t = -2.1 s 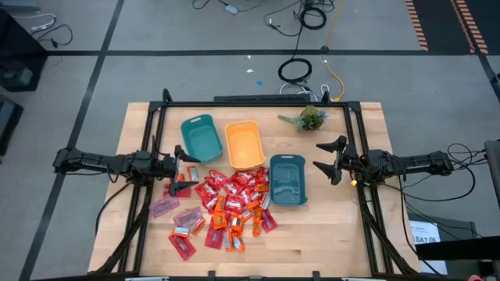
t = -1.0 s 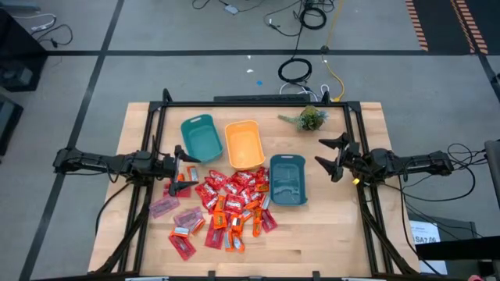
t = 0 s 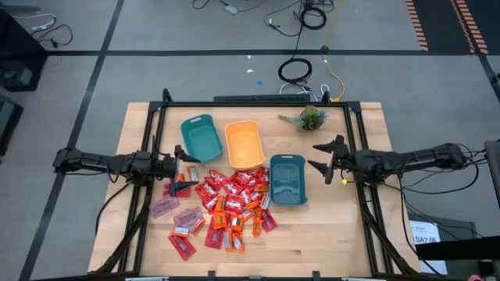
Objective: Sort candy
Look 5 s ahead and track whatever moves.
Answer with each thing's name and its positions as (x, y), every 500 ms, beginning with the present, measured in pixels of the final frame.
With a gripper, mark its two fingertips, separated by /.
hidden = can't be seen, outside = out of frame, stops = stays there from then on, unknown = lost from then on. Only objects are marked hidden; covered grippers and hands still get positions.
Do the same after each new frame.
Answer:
blue plastic bin: (287, 180) (287, 180) (288, 180) (288, 180) (293, 179) (299, 168) stops
robot's right gripper: (307, 160)/(312, 147) (313, 162)/(324, 158) (302, 172)/(314, 169) (300, 180)/(314, 177) (305, 179)/(308, 178) (312, 166)/(312, 166) (312, 163)/(312, 163) (312, 164)/(312, 164) (312, 166)/(312, 166) (309, 165)/(314, 165) (310, 156)/(315, 156)

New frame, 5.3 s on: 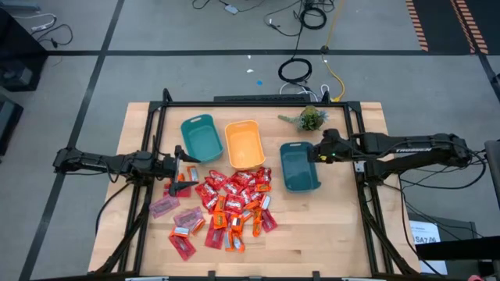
robot's right gripper: (309, 154)/(314, 154) (308, 153)/(312, 151) (285, 140)/(288, 137) (279, 142)/(283, 137) (269, 151)/(278, 143) (247, 173)/(252, 160) (256, 197)/(256, 184) (255, 207)/(253, 197) (253, 209)/(251, 199) (254, 208)/(252, 201) (250, 205)/(250, 202)

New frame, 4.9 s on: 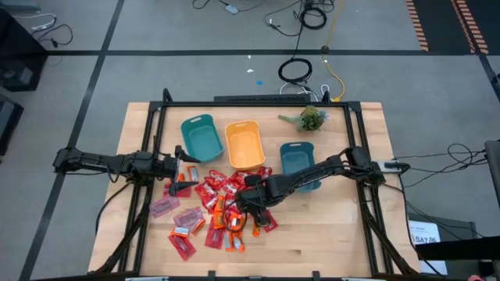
robot's right gripper: (251, 206)/(250, 202) (261, 202)/(261, 199) (265, 192)/(266, 188) (282, 178)/(284, 175) (299, 153)/(302, 152) (302, 161)/(306, 160) (302, 163)/(305, 162) (302, 163)/(305, 162) (300, 165)/(307, 162) (289, 164)/(296, 161) (280, 169)/(286, 165)

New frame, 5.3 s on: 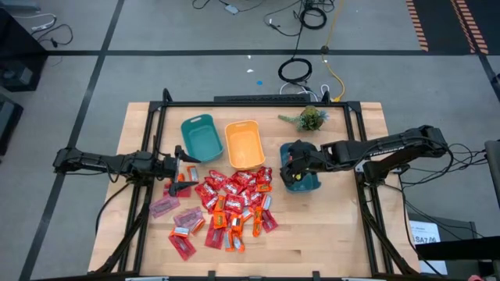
robot's left gripper: (201, 163)/(199, 183) (201, 158)/(199, 177) (198, 150)/(201, 170) (201, 164)/(206, 183) (205, 174)/(209, 195) (204, 165)/(211, 184) (209, 162)/(219, 177) (209, 167)/(220, 182) (210, 170)/(219, 181) (214, 173)/(219, 180) (216, 171)/(218, 173)
robot's right gripper: (280, 169)/(286, 164) (283, 169)/(288, 165) (293, 173)/(298, 168) (296, 174)/(302, 169) (293, 198)/(298, 191) stops

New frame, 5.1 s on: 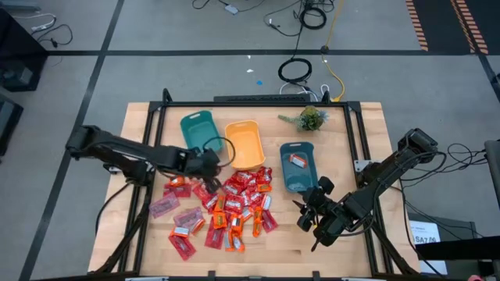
red candy packet: hidden (197, 141) (196, 131) (202, 135) (209, 140) (213, 143) stops
robot's left gripper: (215, 168)/(216, 170) (195, 141)/(196, 142) (198, 133)/(199, 134) (200, 134)/(200, 135) (199, 133)/(201, 137) (196, 131)/(200, 138) (189, 146)/(194, 152) (194, 165)/(198, 172) (195, 170)/(199, 177) (197, 174)/(201, 181) (202, 176)/(204, 185)

